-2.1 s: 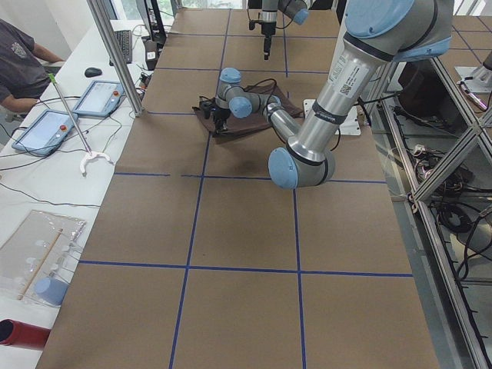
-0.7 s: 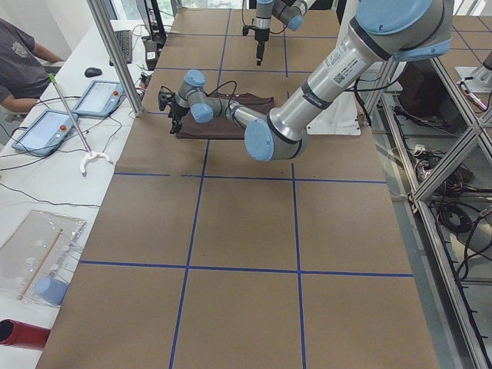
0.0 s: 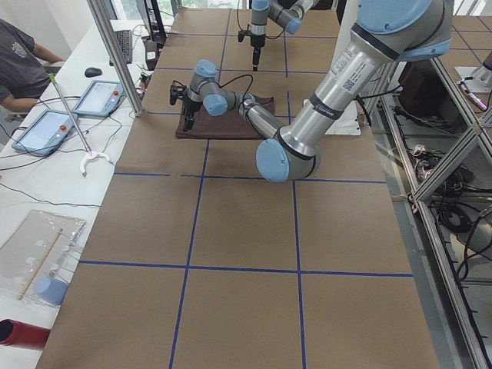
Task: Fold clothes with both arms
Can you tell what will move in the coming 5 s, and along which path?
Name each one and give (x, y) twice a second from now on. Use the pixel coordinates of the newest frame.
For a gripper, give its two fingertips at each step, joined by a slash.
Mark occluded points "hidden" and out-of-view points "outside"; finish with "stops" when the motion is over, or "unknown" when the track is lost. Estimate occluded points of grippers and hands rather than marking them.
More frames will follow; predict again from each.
robot's left gripper: (185, 131)/(184, 116) (210, 125)/(210, 109) (222, 124)/(222, 109) (223, 125)/(222, 110) (223, 127)/(223, 112) (224, 128)/(223, 113) (224, 128)/(224, 113) (228, 127)/(227, 111) (230, 125)/(229, 110) (241, 128)/(239, 113) (271, 134)/(265, 120)
robot's right gripper: (255, 72)/(257, 65) (261, 86)/(261, 76) (266, 102)/(265, 90) (268, 106)/(267, 93) (267, 105)/(266, 93) (267, 104)/(266, 91) (267, 101)/(266, 89) (266, 97)/(264, 84) (264, 87)/(262, 75) (262, 83)/(259, 72) (261, 82)/(260, 72)

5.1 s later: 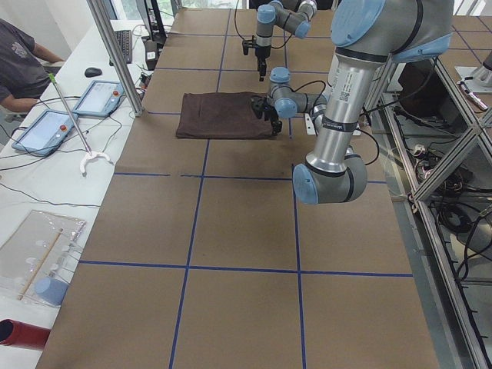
robot's left gripper: (273, 134)/(266, 121) (279, 139)/(272, 127) (277, 138)/(272, 130) (275, 137)/(271, 131) (273, 133)/(273, 133) (271, 130)/(271, 130) stops
robot's right gripper: (261, 82)/(259, 72) (261, 81)/(259, 72) (261, 81)/(259, 72) (261, 81)/(259, 72) (261, 81)/(259, 72) (265, 86)/(268, 77) (264, 96)/(271, 89) (265, 101)/(274, 94) (267, 103)/(276, 96) stops

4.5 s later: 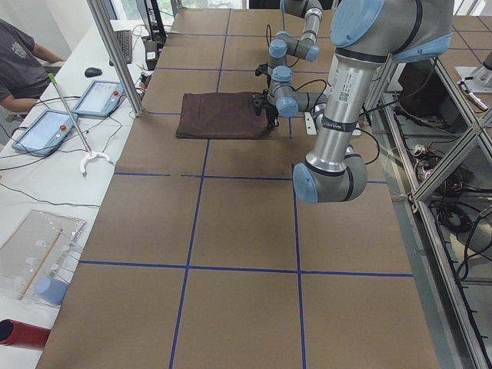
dark brown cloth: (226, 116) (226, 116) (226, 115) (228, 115) (228, 115) (235, 115) (247, 117) (248, 118) (241, 119) (236, 119) (232, 119)
robot's left gripper: (269, 128)/(269, 128) (269, 128)/(269, 127) (269, 127)/(269, 127) (269, 127)/(269, 127) (269, 125)/(269, 125) (276, 118)/(276, 118) (295, 118)/(295, 118) (291, 108)/(291, 107) (258, 109)/(258, 109) (243, 118)/(243, 118) (220, 126)/(220, 126)
robot's right gripper: (267, 105)/(277, 97) (268, 105)/(276, 99) (270, 105)/(275, 100) (272, 104)/(272, 104) (271, 103)/(271, 102) (274, 97)/(274, 97) (286, 90)/(286, 90) (276, 89)/(277, 89) (248, 91)/(249, 91) (234, 97)/(234, 96) (220, 100)/(221, 100)

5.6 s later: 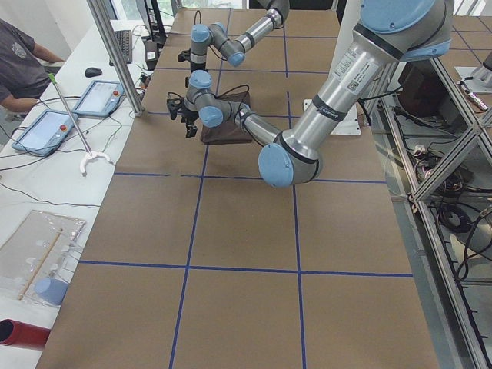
robot's left gripper: (188, 138)/(184, 123) (184, 151)/(184, 133) (169, 201)/(177, 182) (163, 242)/(179, 220) (171, 264)/(189, 241) (198, 278)/(209, 252) (212, 272)/(219, 245) (211, 269)/(219, 243) (211, 268)/(218, 242) (210, 267)/(217, 240) (209, 264)/(217, 238)
robot's right gripper: (192, 93)/(201, 88) (190, 64)/(198, 57) (212, 22)/(212, 14) outside outside (252, 4)/outside (253, 4)/outside (252, 1)/outside (251, 1)/outside (251, 6)/outside (252, 7)/(252, 1)

